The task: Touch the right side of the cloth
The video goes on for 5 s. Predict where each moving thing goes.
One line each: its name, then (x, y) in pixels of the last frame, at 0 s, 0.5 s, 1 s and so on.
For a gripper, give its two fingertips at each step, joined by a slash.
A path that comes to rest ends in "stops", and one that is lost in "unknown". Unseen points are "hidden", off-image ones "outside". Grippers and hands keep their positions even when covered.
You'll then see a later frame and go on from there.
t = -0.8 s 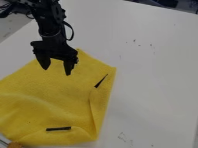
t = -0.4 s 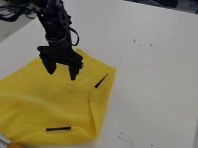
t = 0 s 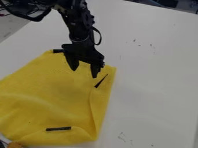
black robot gripper: (74, 70)/(94, 78) (81, 76)/(95, 81) (88, 82)/(95, 84) (92, 85)/(98, 87) (96, 86)/(103, 88) (99, 86)/(108, 90) (101, 87)/(110, 91) (102, 88)/(108, 90) (99, 87)/(111, 91) (95, 86)/(114, 92) (96, 85)/(106, 90)

